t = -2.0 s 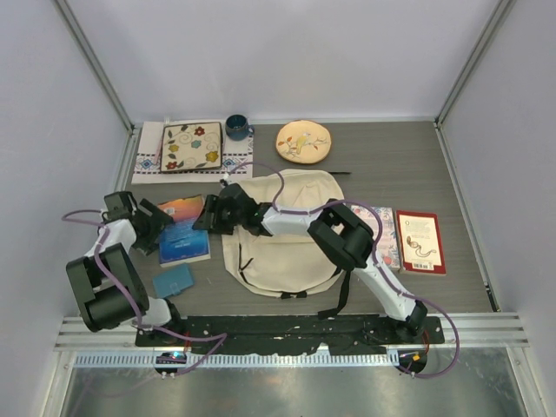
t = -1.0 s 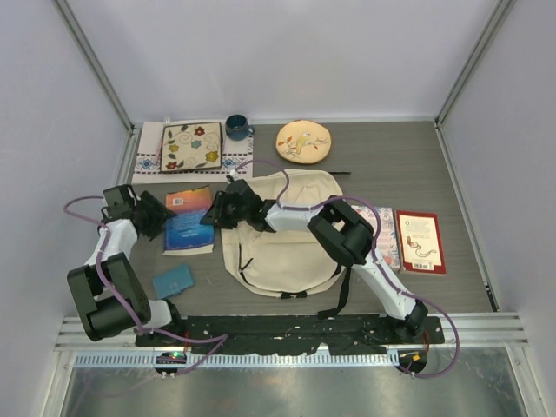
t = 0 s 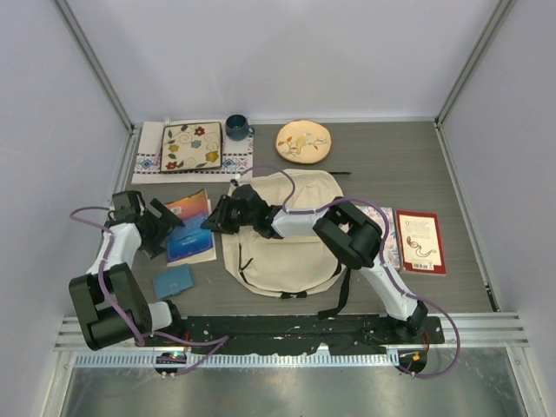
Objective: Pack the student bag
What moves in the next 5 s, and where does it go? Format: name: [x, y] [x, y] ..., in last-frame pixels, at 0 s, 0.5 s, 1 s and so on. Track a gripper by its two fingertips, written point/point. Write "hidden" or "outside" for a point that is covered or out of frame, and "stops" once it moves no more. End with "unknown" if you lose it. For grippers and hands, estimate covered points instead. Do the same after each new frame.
blue and orange book: [189, 228] [191, 225] [191, 224] [191, 223] [189, 224] [190, 223] [198, 212] [207, 202] [223, 202] [245, 225] [247, 246]
robot's left gripper: [165, 248]/[182, 225] [169, 244]/[185, 222] [169, 241]/[185, 220] [169, 241]/[183, 221] [169, 241]/[181, 224] [166, 243]/[181, 223] [147, 217]/[166, 193] [148, 215]/[167, 191] [172, 204]/[184, 182] [212, 235]/[223, 215] [215, 256]/[226, 236]
robot's right gripper: [202, 228]/[207, 230] [206, 228]/[211, 230] [205, 226]/[212, 228] [205, 228]/[212, 230] [201, 227]/[210, 229] [201, 226]/[205, 228] [206, 224]/[210, 226] [210, 202]/[214, 205] [240, 194]/[243, 197] [262, 227]/[266, 229] [262, 247]/[266, 250]

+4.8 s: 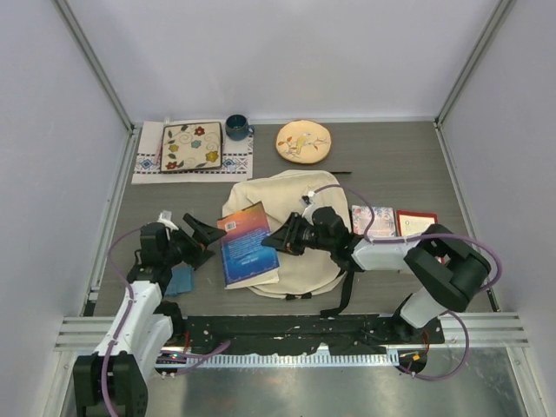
blue and orange book: [248, 245] [244, 248] [245, 245] [241, 219] [242, 194] [248, 188] [249, 185] [248, 184] [246, 183] [248, 185] [270, 192]
robot's left gripper: [213, 252]/[224, 232] [220, 261]/[230, 241] [228, 246]/[231, 241] [224, 224]/[226, 219] [223, 192]/[226, 188] [233, 188]/[236, 184] [233, 184]/[236, 180] [234, 185]/[237, 181] [232, 182]/[234, 178] [232, 185]/[234, 181] [225, 202]/[235, 189]
robot's right gripper: [264, 242]/[267, 245] [259, 245]/[262, 248] [260, 245]/[263, 249] [273, 220]/[289, 227] [258, 240]/[271, 249] [259, 215]/[257, 235] [259, 209]/[250, 231] [257, 207]/[247, 230] [262, 200]/[254, 218] [260, 198]/[257, 205] [273, 198]/[274, 202]

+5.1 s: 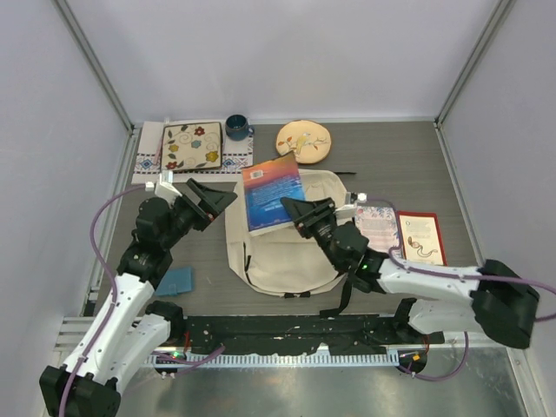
blue and orange book: [274, 194] [325, 197] [367, 202] [399, 206] [401, 209] [400, 216] [382, 234] [348, 252] [318, 254] [307, 245] [299, 243]
cream backpack: [288, 233] [288, 233] [288, 233] [288, 233] [288, 233] [290, 232] [293, 226] [295, 221] [295, 221] [293, 226] [287, 229]
robot's left gripper: [223, 207]/[235, 193] [260, 238]/[286, 245] [291, 268]/[310, 287] [296, 278]/[313, 297] [302, 283]/[305, 286] [300, 265]/[300, 265] [302, 201]/[302, 201] [303, 203]/[304, 203] [305, 210]/[305, 210] [309, 219]/[309, 219] [302, 215]/[302, 215]
robot's right gripper: [283, 198]/[285, 202] [377, 198]/[383, 203] [398, 209]/[406, 214] [397, 215]/[404, 220] [399, 218]/[407, 223] [401, 224]/[408, 229] [385, 241]/[391, 246] [356, 255]/[359, 260] [326, 254]/[328, 260] [315, 241]/[317, 247] [291, 214]/[293, 219]

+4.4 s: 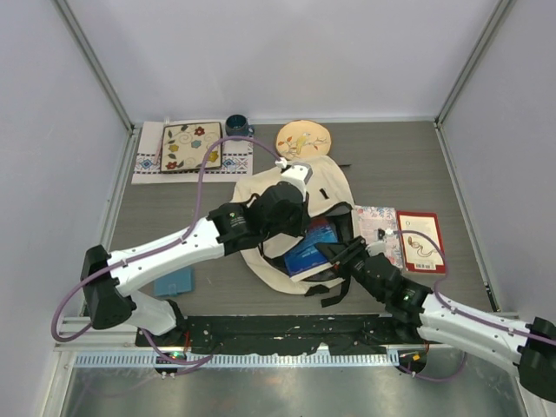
blue and orange book: [308, 246] [300, 243] [292, 241] [285, 240] [279, 240] [267, 236] [267, 229] [268, 228] hidden hidden hidden
cream backpack: [295, 225] [289, 228] [282, 231] [277, 234] [272, 233] [263, 229] stops
robot's left gripper: [310, 220]/[310, 220] [303, 217]/[303, 217] [292, 214]/[292, 214] [282, 224]/[282, 224] [280, 223]/[280, 223] [275, 216]/[275, 217] [260, 213]/[260, 213] [258, 216]/[258, 216] [262, 218]/[287, 221] [317, 209]/[342, 213] [335, 220]/[359, 223]
robot's right gripper: [317, 244]/[319, 250] [298, 216]/[299, 222] [285, 219]/[288, 225] [293, 242]/[301, 251] [292, 243]/[296, 248] [269, 233]/[272, 236] [272, 226]/[286, 238] [294, 222]/[311, 232] [355, 214]/[378, 231] [379, 230]/[401, 250] [381, 229]/[404, 248]

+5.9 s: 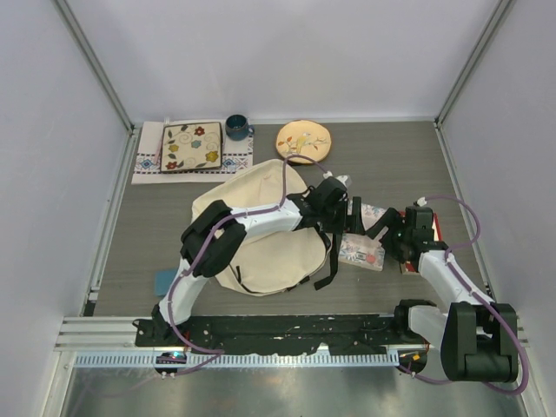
pink floral book: [365, 236] [364, 234] [364, 231] [364, 226] [363, 212] [359, 195] [361, 195] [357, 195] [347, 202] [335, 211] [301, 208]
robot's left gripper: [344, 233]/[365, 234] [345, 234]/[356, 234] [356, 230]/[360, 229] [358, 229]/[358, 228] [355, 209]/[355, 209] [348, 198]/[348, 197] [346, 198]/[346, 198] [316, 184]/[336, 185] [319, 183]/[338, 182] [333, 177]/[335, 177] [273, 184]/[278, 182]
robot's right gripper: [366, 233]/[385, 249] [369, 235]/[383, 248] [368, 238]/[380, 249] [363, 233]/[380, 249] [367, 210]/[382, 226] [359, 199]/[370, 211] [358, 199]/[361, 203] [356, 200]/[358, 202] [351, 201]/[350, 201] [335, 213]/[335, 214] [338, 207]/[347, 212]

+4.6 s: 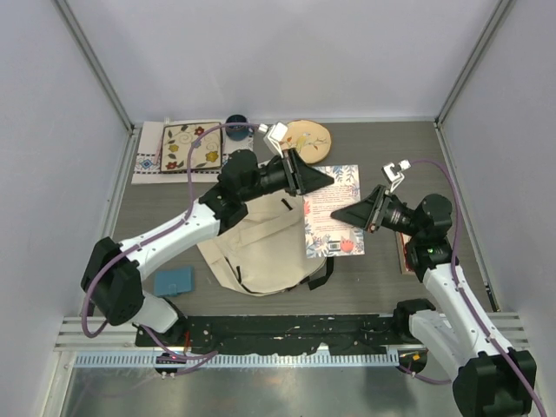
pink floral book: [334, 211] [288, 207] [274, 209] [279, 208] [287, 206] [316, 206] [350, 209] [377, 211] [375, 213] [375, 215] [370, 225]
robot's left gripper: [329, 178]/[332, 178] [250, 179]/[255, 176] [246, 191]/[250, 187] [254, 187]/[257, 183] [255, 186]/[258, 182] [248, 207]/[271, 198] [278, 258]/[302, 272] [290, 268]/[308, 284] [292, 272]/[301, 280] [297, 270]/[297, 270] [277, 216]/[278, 217]
robot's right gripper: [333, 213]/[334, 214] [336, 215]/[345, 222] [309, 226]/[314, 235] [290, 228]/[295, 237] [291, 223]/[291, 225] [323, 221]/[326, 224] [370, 222]/[375, 227] [373, 226]/[378, 231] [373, 228]/[378, 232] [372, 229]/[377, 233] [373, 238]/[377, 242]

